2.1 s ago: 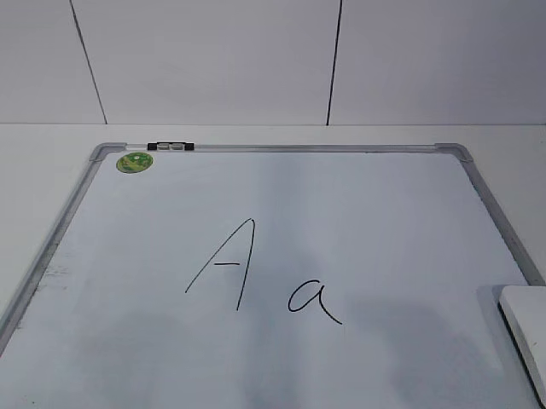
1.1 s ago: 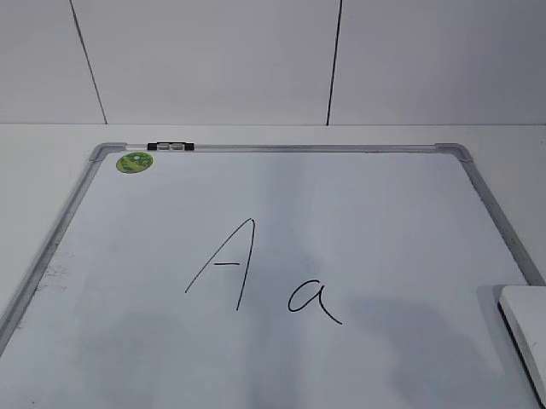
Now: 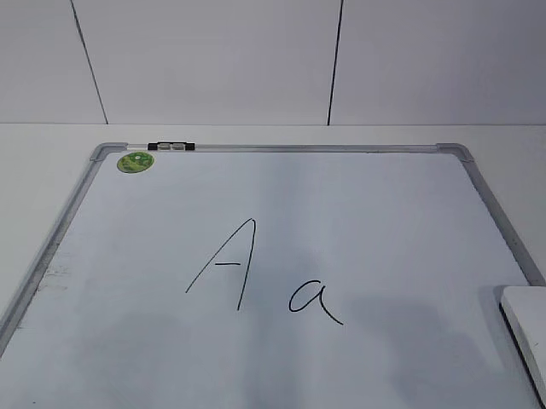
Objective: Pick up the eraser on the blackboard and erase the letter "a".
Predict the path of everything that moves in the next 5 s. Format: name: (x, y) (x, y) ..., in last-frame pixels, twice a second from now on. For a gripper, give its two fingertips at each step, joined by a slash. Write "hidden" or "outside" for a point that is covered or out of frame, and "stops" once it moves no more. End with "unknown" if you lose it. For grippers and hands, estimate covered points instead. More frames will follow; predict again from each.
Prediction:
right gripper: outside outside outside outside outside outside outside (544, 354)/(544, 346) (537, 359)/(544, 350) (531, 357)/(544, 349) (525, 355)/(544, 346)

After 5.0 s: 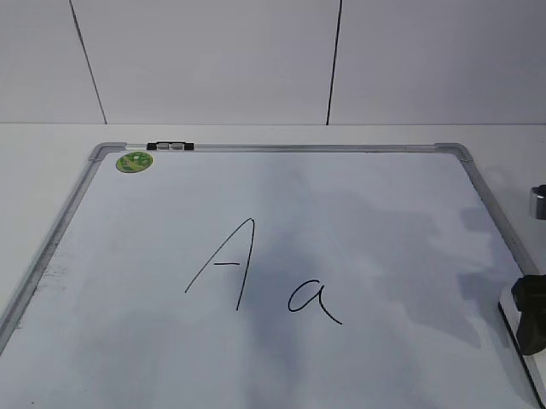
white whiteboard eraser: (544, 348) (544, 348) (544, 348) (544, 348) (544, 348) (544, 348) (544, 348) (544, 347) (544, 345) (538, 338) (526, 328)
right gripper: (525, 354)/(544, 346) (526, 351)/(544, 342) (521, 355)/(544, 347) (520, 360)/(544, 352) (520, 363)/(544, 354) (520, 366)/(544, 356) (520, 366)/(544, 357) (521, 366)/(544, 356) (523, 361)/(544, 352) (511, 353)/(544, 343) (491, 342)/(544, 332)

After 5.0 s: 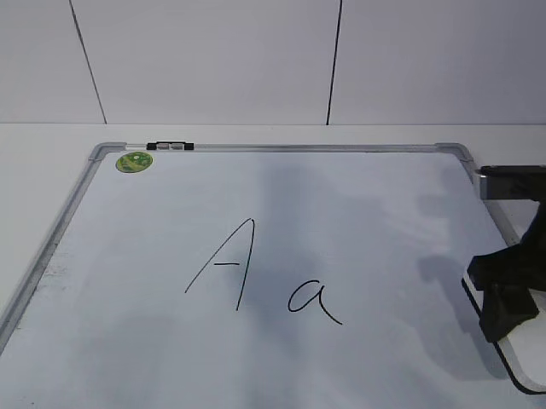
white whiteboard eraser: (526, 327) (519, 320) (512, 312) (507, 310) (503, 310) (501, 310) stops
left gripper: outside outside outside outside outside outside outside (15, 239)/(39, 236) (18, 254)/(41, 251) (20, 261)/(43, 258) (26, 263)/(44, 261)
right gripper: (490, 342)/(544, 331) (484, 333)/(544, 322) (478, 325)/(544, 313) (473, 323)/(544, 310) (470, 323)/(544, 309) stops

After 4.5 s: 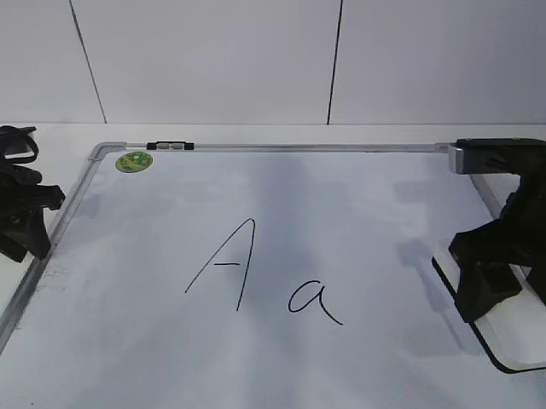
white whiteboard eraser: (499, 308) (499, 308) (498, 308) (483, 309) (442, 307) (396, 297) (370, 297) (356, 300) (341, 311) (326, 322) (329, 317)
left gripper: (20, 262)/(43, 258) (27, 263)/(44, 261) (31, 264)/(44, 263) stops
right gripper: (467, 322)/(544, 307) (466, 322)/(544, 306) (465, 321)/(543, 306) (452, 324)/(526, 304) (414, 324)/(479, 298) (371, 314)/(430, 287) (347, 314)/(403, 287) (333, 319)/(388, 291) (319, 333)/(372, 300) (305, 349)/(357, 310) (309, 342)/(361, 305)

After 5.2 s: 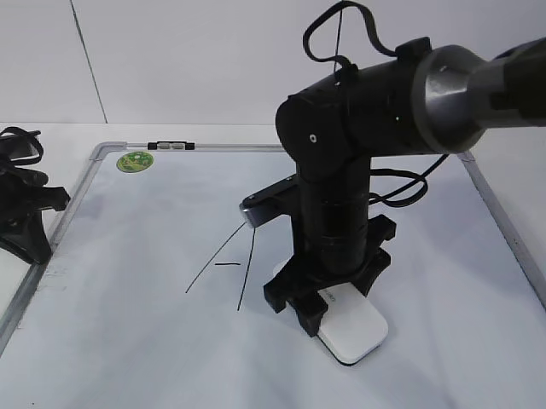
white whiteboard eraser: (332, 312) (368, 275) (389, 202) (448, 145) (533, 98) (544, 112) (543, 147) (511, 197) (510, 218) (504, 229) (498, 233)
right gripper: (311, 337)/(364, 300) (343, 294)/(397, 266) (356, 216)/(421, 192) (409, 153)/(470, 133) (490, 99)/(536, 85) (512, 114)/(544, 104) (506, 153)/(544, 146) (477, 205)/(538, 198) (477, 226)/(543, 220) (472, 237)/(538, 232) (468, 240)/(533, 236)

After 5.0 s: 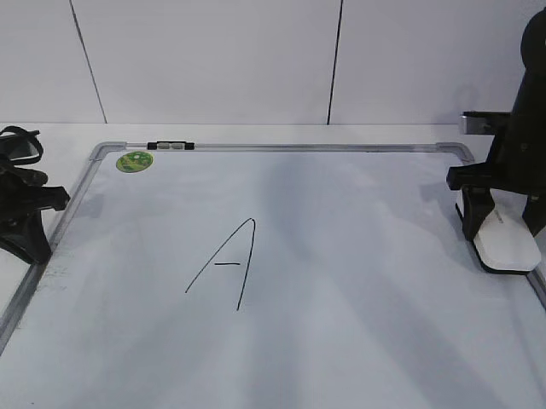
left gripper: (32, 264)/(44, 263) (32, 264)/(45, 263) (32, 263)/(45, 263) (32, 263)/(46, 262) (32, 263)/(46, 262) (31, 263)/(46, 262) (28, 263)/(45, 262) (22, 258)/(44, 256) (0, 180)/(10, 177) outside outside
right gripper: (467, 240)/(533, 236) (467, 241)/(533, 237) (466, 242)/(532, 238) (466, 242)/(526, 241) (462, 232)/(524, 233) (476, 181)/(529, 182) (500, 121)/(539, 123) (513, 84)/(544, 85) (514, 65)/(544, 67) (522, 17)/(544, 19) outside

